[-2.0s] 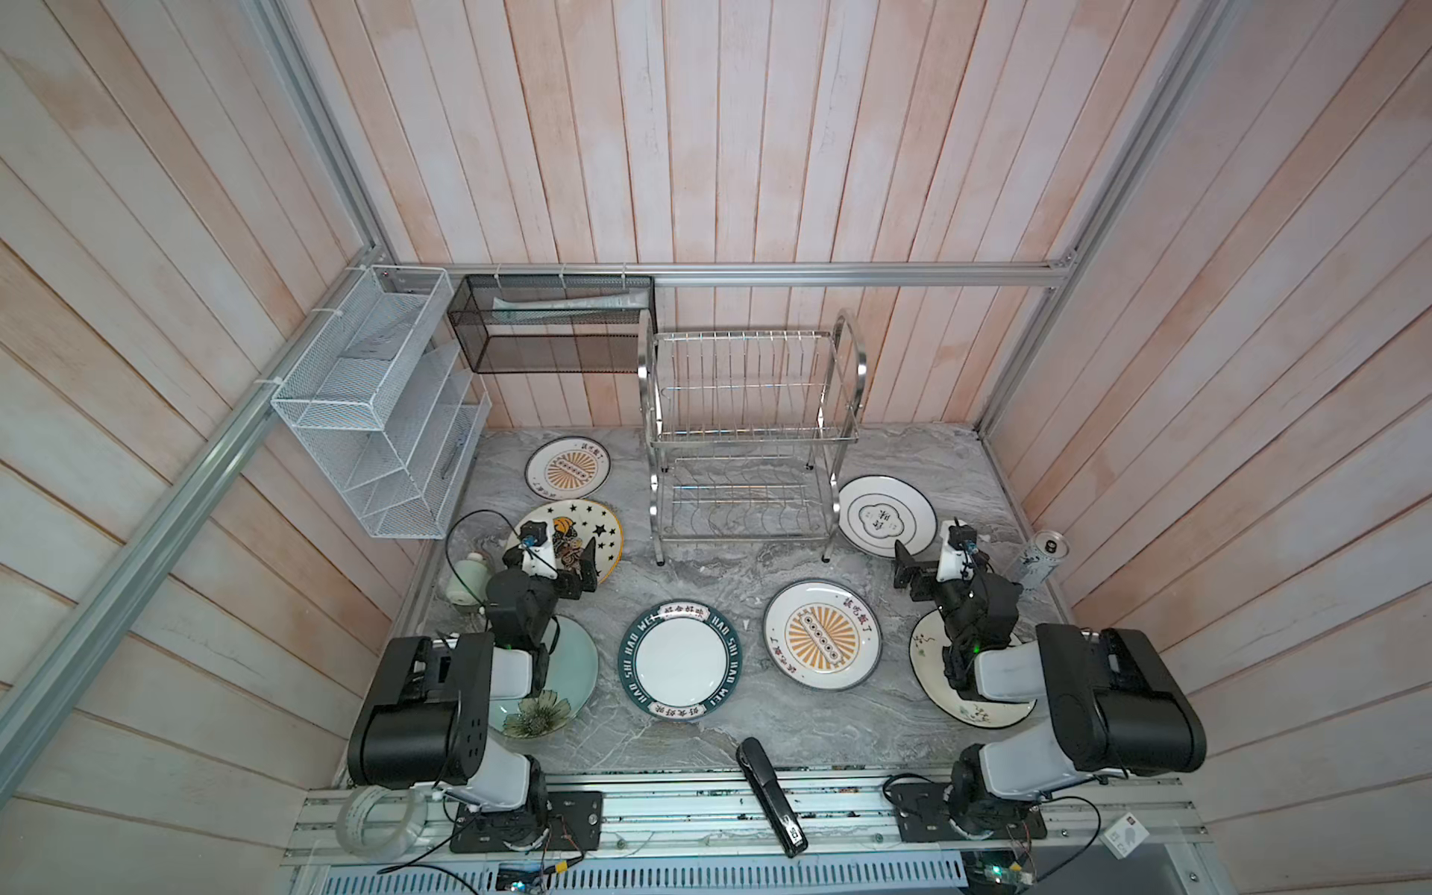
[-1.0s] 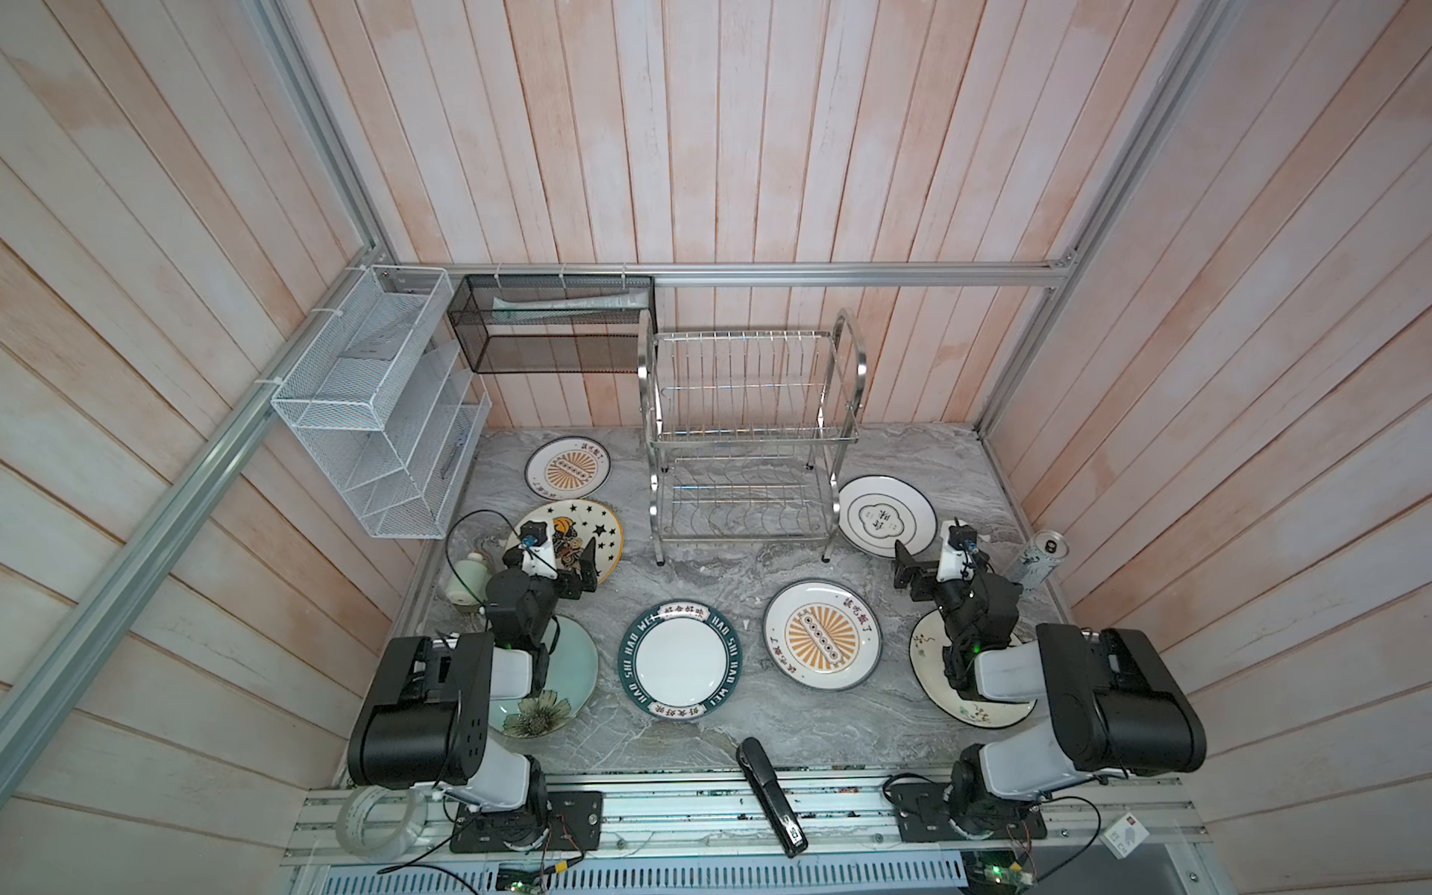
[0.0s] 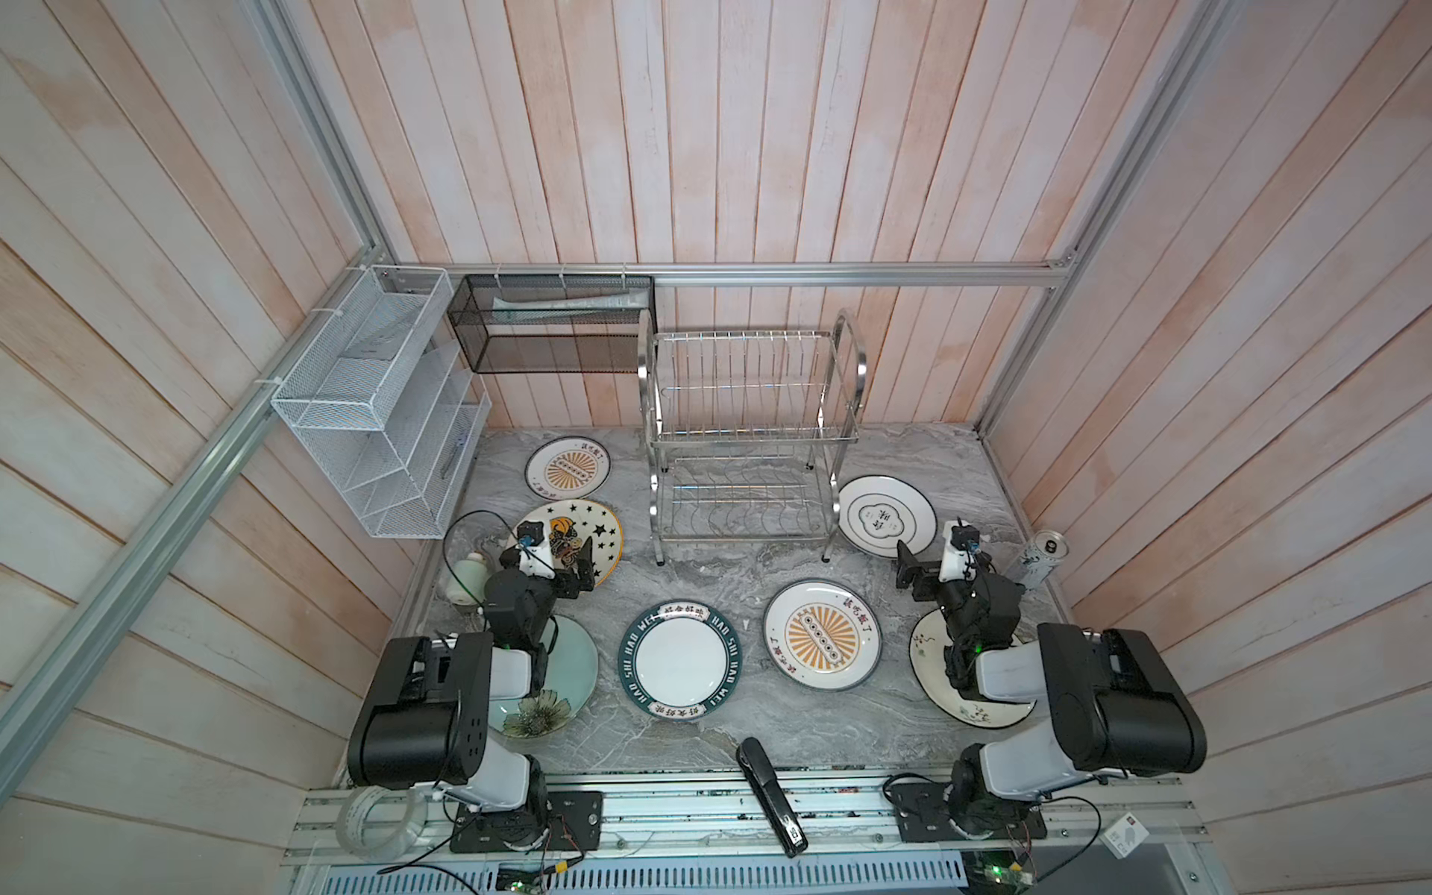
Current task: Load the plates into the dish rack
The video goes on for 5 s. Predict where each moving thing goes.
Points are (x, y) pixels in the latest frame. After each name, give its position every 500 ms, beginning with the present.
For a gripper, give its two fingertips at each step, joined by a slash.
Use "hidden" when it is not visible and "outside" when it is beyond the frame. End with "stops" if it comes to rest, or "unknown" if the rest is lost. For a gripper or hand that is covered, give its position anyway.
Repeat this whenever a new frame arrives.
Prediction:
robot's left gripper: (538, 536)/(589, 540) (523, 534)/(576, 531) (503, 481)/(562, 470) (581, 482)/(630, 474) (670, 570)/(712, 555) (717, 592)/(756, 575) (720, 587)/(762, 569) (722, 597)/(765, 580) stops
robot's right gripper: (900, 541)/(952, 537) (906, 514)/(957, 515) (914, 500)/(962, 508) (900, 522)/(941, 528) (875, 593)/(903, 602) (870, 610)/(893, 620) (871, 613)/(889, 622) (868, 624)/(883, 631) (865, 626)/(870, 628) (861, 617)/(863, 618) (875, 606)/(876, 606)

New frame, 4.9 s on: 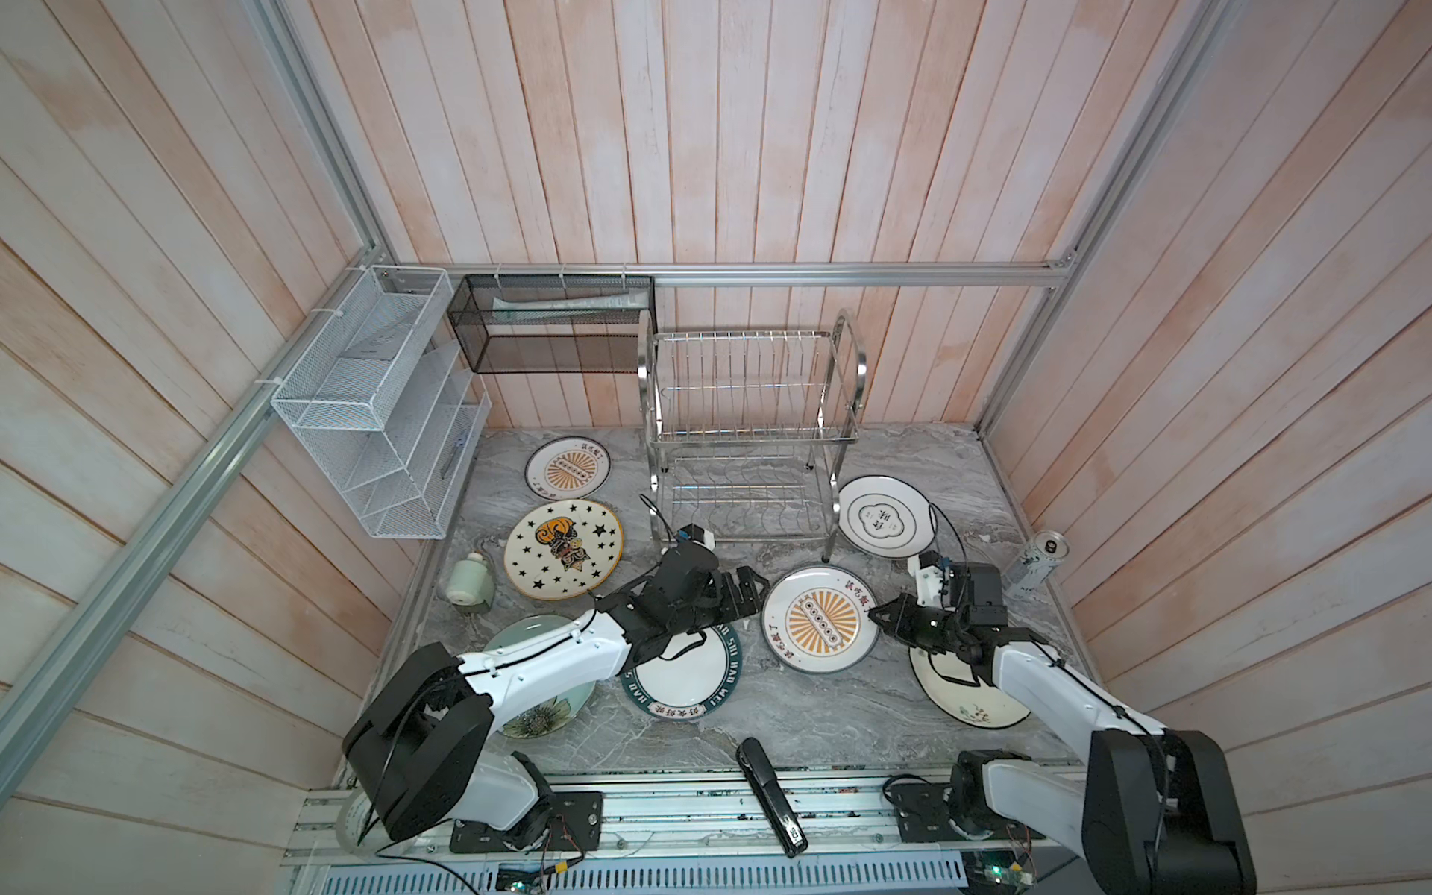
large white plate with orange sunburst: (819, 618) (823, 604) (814, 588) (805, 580) (802, 577) (797, 576) (791, 579) (790, 576) (788, 577) (799, 570) (828, 531)
robot's left gripper: (724, 601)/(768, 586) (726, 600)/(769, 586) (732, 584)/(764, 573) (745, 579)/(761, 573) (750, 577)/(753, 576) (747, 576)/(748, 576) (740, 581)/(740, 581) (737, 579)/(738, 579) (734, 578)/(739, 576) (713, 573)/(729, 565) (689, 596)/(707, 588)
robot's right gripper: (870, 609)/(871, 610) (875, 597)/(876, 598) (868, 583)/(869, 584) (860, 574)/(861, 574) (856, 573)/(856, 573) (853, 568)/(855, 569) (840, 571)/(844, 573) (825, 580)/(828, 582) (826, 579)/(827, 579) (837, 577)/(838, 578) (868, 546)/(869, 546)

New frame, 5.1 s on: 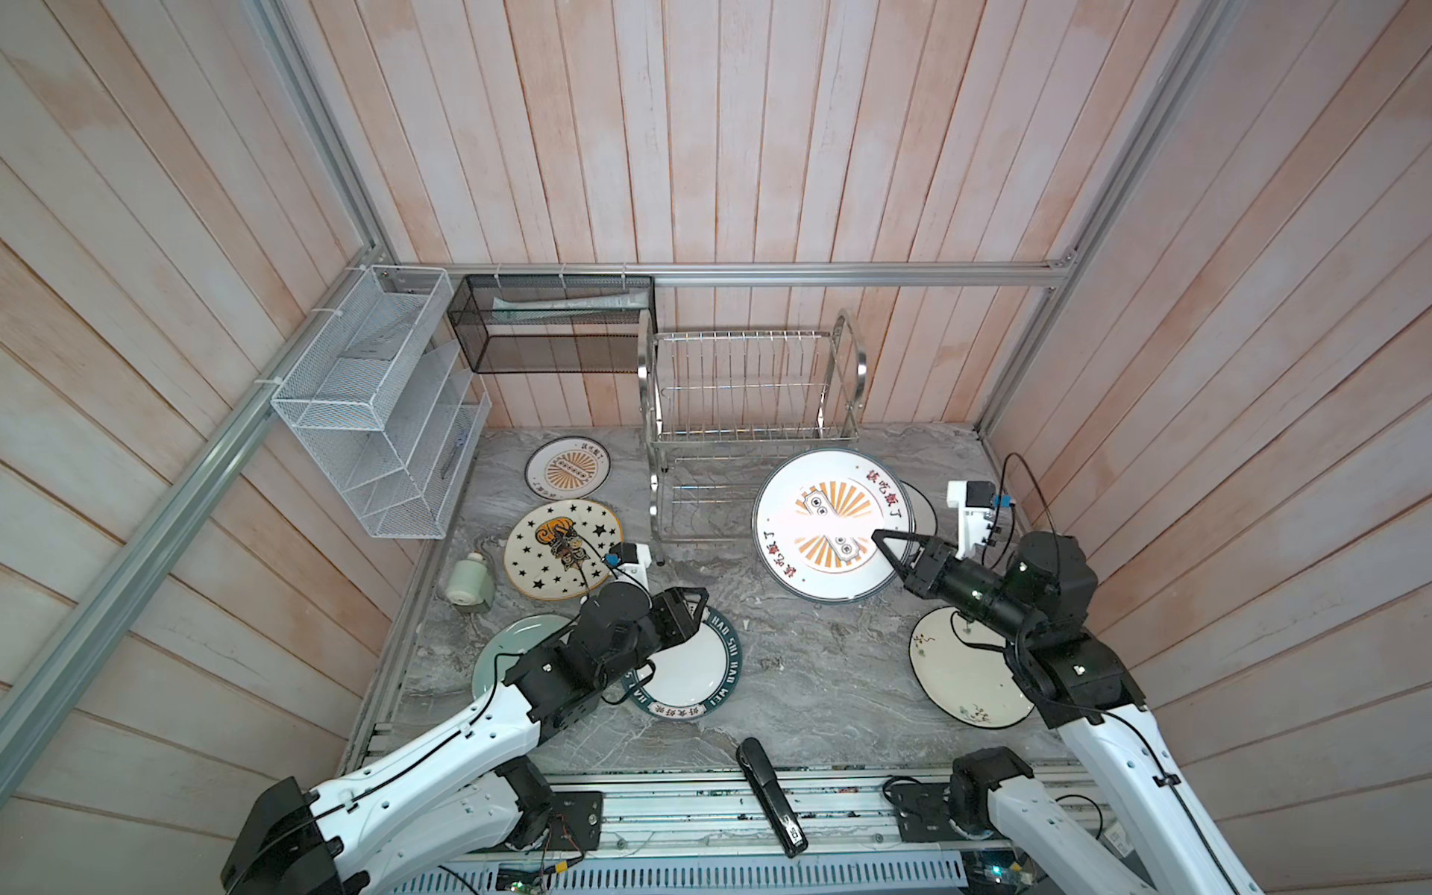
large white plate with orange sunburst: (832, 526) (848, 422) (847, 325) (818, 311) (821, 303) (820, 317) (810, 337) (808, 347) (808, 352) (814, 351) (820, 350)
robot's right gripper: (873, 537)/(874, 537) (890, 444)/(892, 444) (887, 345)/(890, 346) (843, 322)/(846, 323) (842, 308)/(845, 308) (849, 321)/(853, 321) (832, 340)/(834, 340) (832, 349)/(835, 349) (826, 361)/(828, 361) (839, 355)/(842, 355) (843, 355)/(846, 355)

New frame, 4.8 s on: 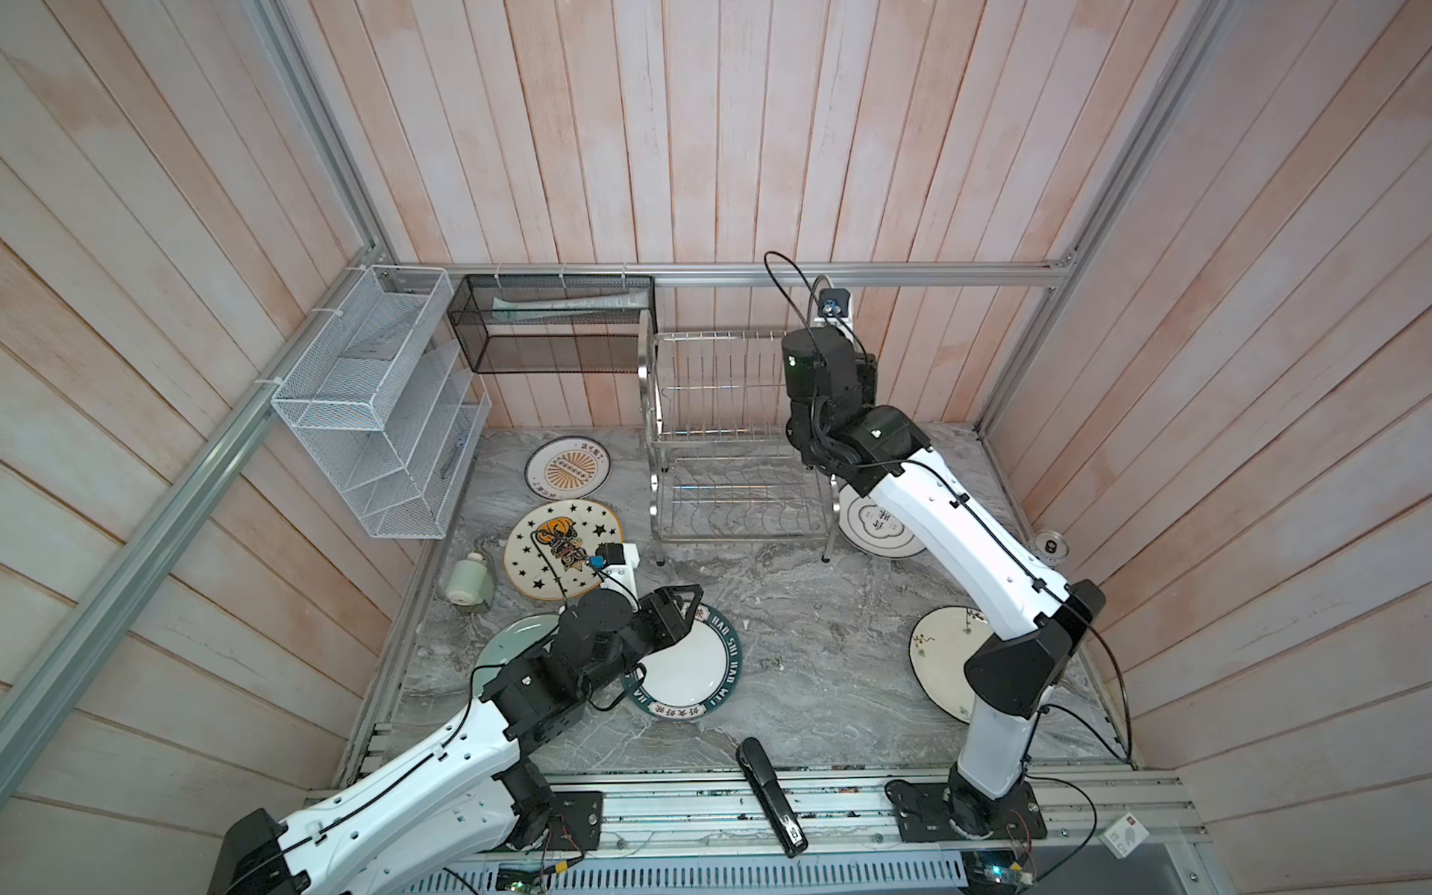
robot's left gripper: (682, 598)/(700, 590) (683, 598)/(700, 590) (682, 598)/(700, 590) (681, 597)/(699, 589) (681, 597)/(699, 589) (687, 595)/(706, 587) (697, 567)/(720, 564) (696, 563)/(721, 563) (717, 578)/(741, 577) (724, 588)/(748, 587) (723, 591)/(747, 589)
robot's right gripper: (844, 353)/(847, 353) (840, 361)/(843, 361) (837, 369)/(840, 369) (826, 367)/(855, 369) (811, 359)/(855, 359) (808, 342)/(857, 342) (910, 365)/(970, 369) (938, 439)/(985, 450) (923, 496)/(958, 510) (929, 524)/(956, 539) (925, 540)/(947, 557)

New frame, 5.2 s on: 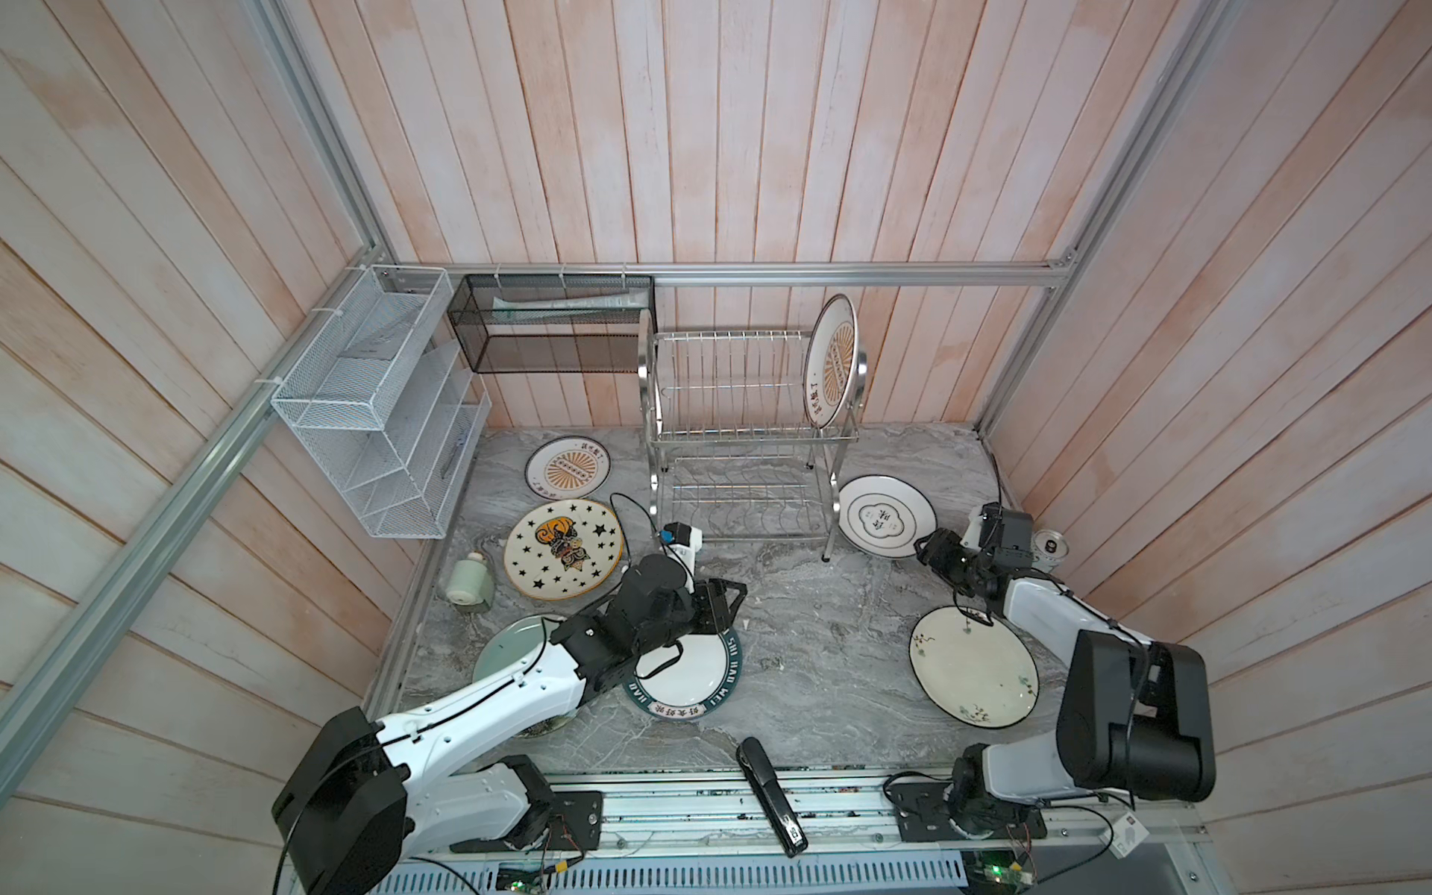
robot's right gripper: (918, 540)/(938, 557) (915, 527)/(934, 543) (915, 535)/(932, 551) (911, 536)/(926, 550) (909, 535)/(921, 547) (909, 537)/(917, 545) (914, 536)/(917, 540) (917, 527)/(917, 528) (935, 523)/(936, 524) (970, 505)/(972, 506) (970, 530)/(971, 531)

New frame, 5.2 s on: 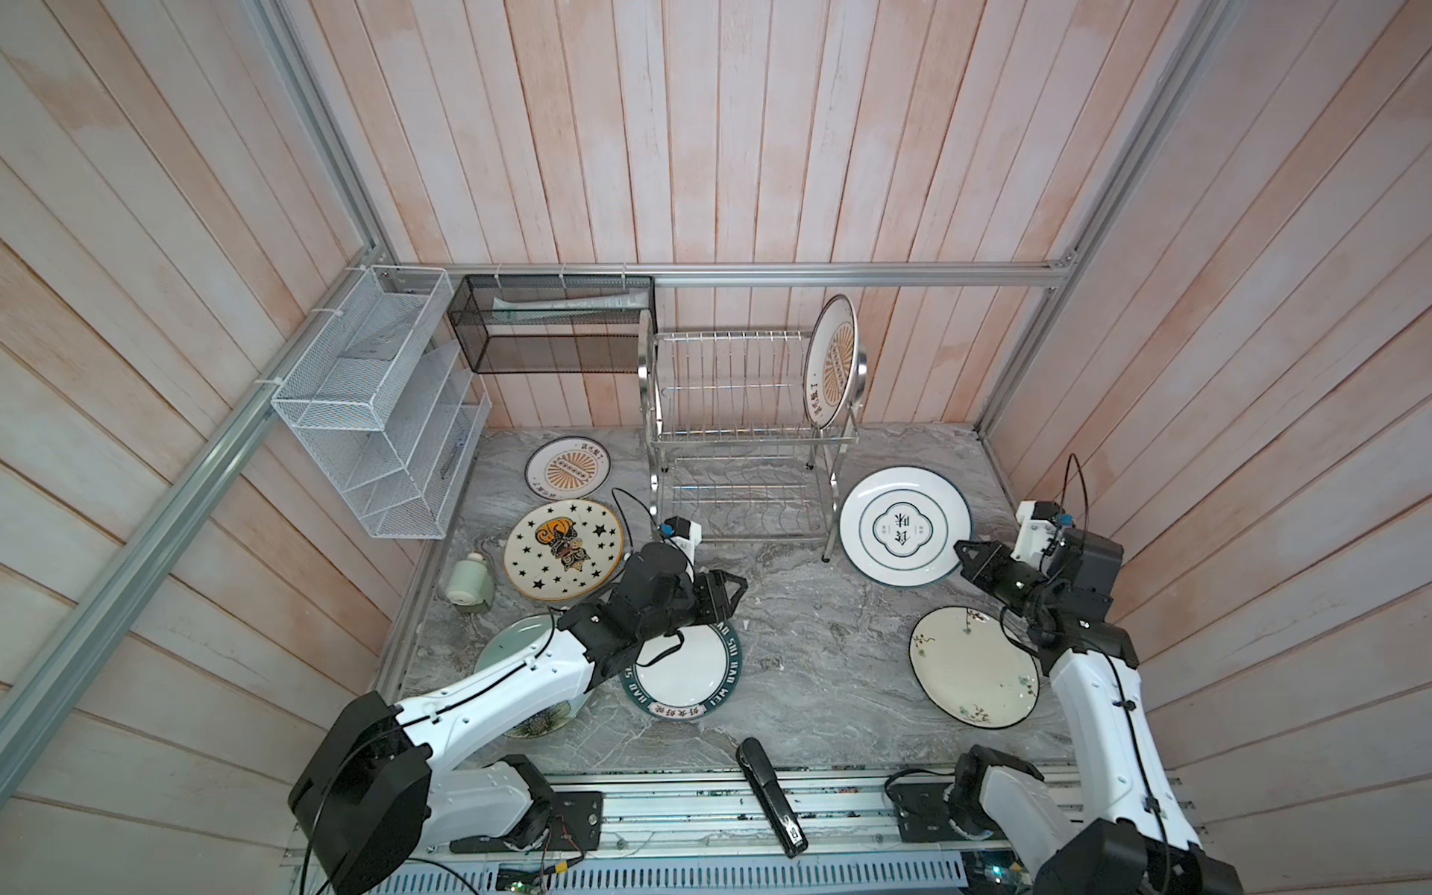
white plate with black characters: (904, 526) (841, 562) (791, 581) (778, 578) (774, 577) (774, 575) (776, 566) (781, 550) (790, 505) (780, 398) (767, 333)
robot's left gripper: (723, 588)/(745, 584) (709, 583)/(731, 577) (715, 582)/(736, 577) (724, 578)/(735, 575) (731, 577)/(732, 576) (729, 578)/(730, 577) (726, 576)/(727, 575) (713, 580)/(731, 575) (689, 570)/(711, 566) stops
robot's right gripper: (957, 543)/(959, 544) (896, 577)/(897, 577) (844, 582)/(844, 582) (830, 578)/(831, 578) (828, 578)/(829, 578) (816, 575)/(822, 578) (810, 576)/(810, 577) (826, 548)/(827, 548) (836, 517)/(838, 516) (833, 396)/(834, 395) (807, 333)/(810, 333)

